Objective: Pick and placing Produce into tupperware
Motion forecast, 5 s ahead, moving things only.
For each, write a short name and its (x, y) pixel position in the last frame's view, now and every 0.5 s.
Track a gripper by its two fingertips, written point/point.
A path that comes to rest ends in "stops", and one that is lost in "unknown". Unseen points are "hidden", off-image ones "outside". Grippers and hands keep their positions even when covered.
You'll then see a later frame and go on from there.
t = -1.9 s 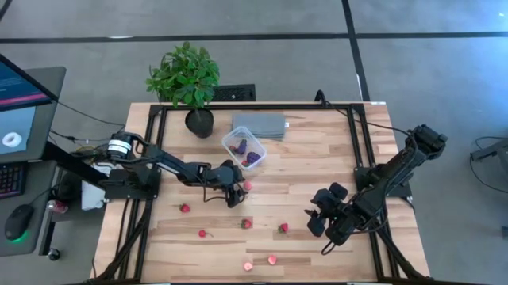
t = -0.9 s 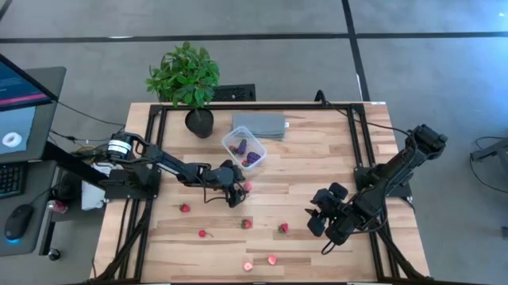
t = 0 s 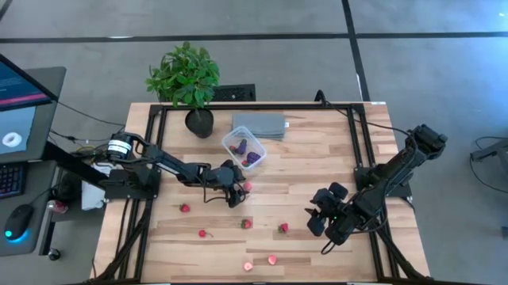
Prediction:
pink toy peach: (247, 186) (247, 186) (247, 186) (247, 186) (248, 187) (248, 187) (247, 187) (247, 187) (246, 188) (246, 186) (245, 171)
robot's left gripper: (246, 180)/(249, 192) (246, 180)/(249, 192) (247, 181)/(249, 192) (247, 181)/(249, 191) (249, 183)/(251, 193) (251, 184)/(253, 194) (248, 185)/(249, 194) (247, 185)/(249, 193) (247, 184)/(248, 191) (249, 188)/(249, 194) (243, 164)/(245, 171)

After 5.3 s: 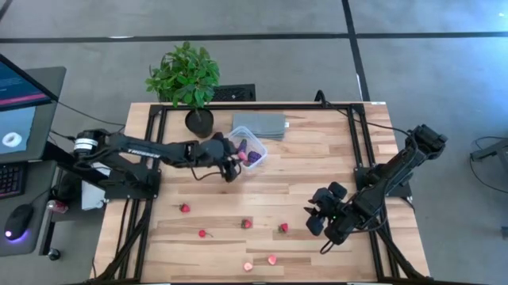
pink toy peach: (241, 155) (241, 142) (243, 143) (249, 148) stops
robot's left gripper: (241, 153)/(243, 159) (241, 142)/(244, 147) (244, 142)/(247, 147) (243, 141)/(247, 148) (236, 151)/(238, 161) (214, 177)/(213, 188) (192, 193)/(190, 205) (189, 200)/(186, 211) (186, 205)/(182, 216) stops
robot's right gripper: (305, 208)/(309, 200) (303, 204)/(308, 197) (303, 204)/(307, 196) (303, 204)/(308, 196) (303, 203)/(308, 196) (302, 202)/(307, 195) (301, 199)/(306, 191) (298, 195)/(303, 187) stops

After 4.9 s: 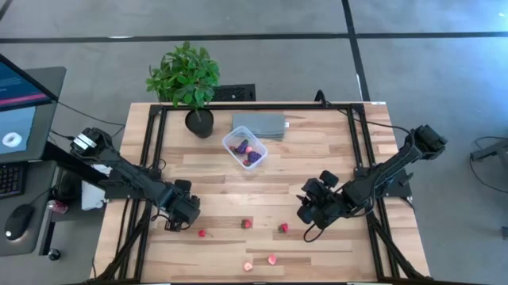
red toy strawberry: hidden hidden hidden hidden (214, 180) (226, 163) (238, 151) (245, 143) stops
robot's left gripper: (185, 204)/(183, 215) (185, 205)/(183, 215) (185, 207)/(183, 215) (193, 204)/(193, 211) (215, 177)/(216, 184) (229, 154)/(231, 162) (238, 151)/(241, 158) (246, 142)/(249, 148) (242, 140)/(245, 146) (241, 137)/(245, 145) (249, 147)/(250, 157)

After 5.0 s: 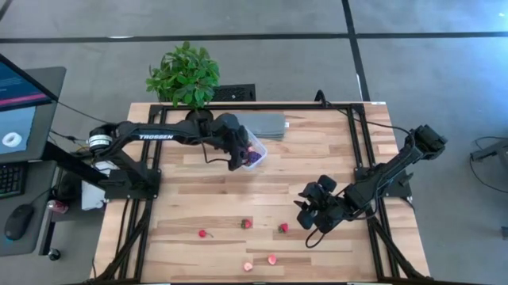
robot's left gripper: (249, 147)/(250, 157) (229, 162)/(229, 173) (208, 192)/(207, 203) (201, 217)/(199, 229) (201, 229)/(199, 241) (203, 230)/(203, 242) (205, 231)/(204, 243) (205, 230)/(205, 240) (206, 231)/(205, 239) (205, 231)/(205, 238) (206, 225)/(206, 231)
robot's right gripper: (295, 201)/(299, 194) (297, 199)/(302, 191) (296, 195)/(301, 187) (293, 191)/(298, 184) (293, 194)/(297, 186) stops

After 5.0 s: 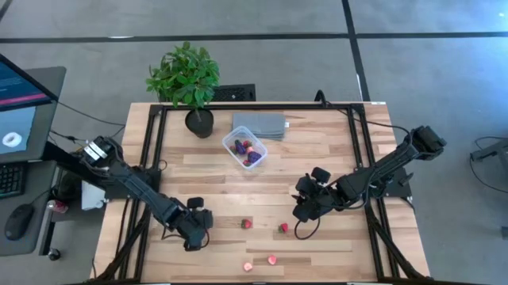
red toy cherry: hidden (217, 185) (223, 167) (234, 148) hidden hidden hidden hidden hidden hidden (242, 141)
robot's left gripper: (206, 225)/(206, 231) (214, 196)/(214, 202) (225, 164)/(226, 170) (233, 142)/(235, 148) (247, 142)/(249, 148) (247, 134)/(249, 139) (245, 133)/(248, 140) (246, 133)/(249, 141) (254, 124)/(257, 134) (241, 155)/(241, 165) (234, 169)/(234, 179)
robot's right gripper: (292, 196)/(296, 187) (292, 196)/(297, 188) (292, 196)/(296, 188) (291, 197)/(295, 189) (291, 197)/(295, 189) (291, 199)/(295, 191) (291, 199)/(295, 191) (291, 199)/(295, 191) (291, 199)/(296, 191) (295, 207)/(299, 199) (295, 220)/(298, 211)

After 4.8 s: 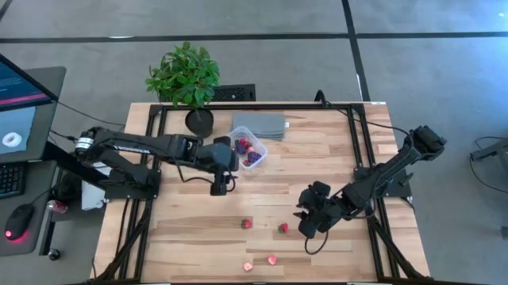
robot's left gripper: (238, 165)/(237, 176) (230, 173)/(230, 184) (223, 171)/(224, 181) (220, 170)/(222, 180) (218, 173)/(220, 183) (216, 174)/(218, 184) stops
robot's right gripper: (294, 214)/(297, 205) (297, 226)/(299, 215) (290, 236)/(292, 222) (290, 234)/(288, 220) (290, 231)/(286, 218) (288, 233)/(284, 219) (287, 233)/(282, 219) (284, 239)/(279, 226) (283, 239)/(279, 226) stops

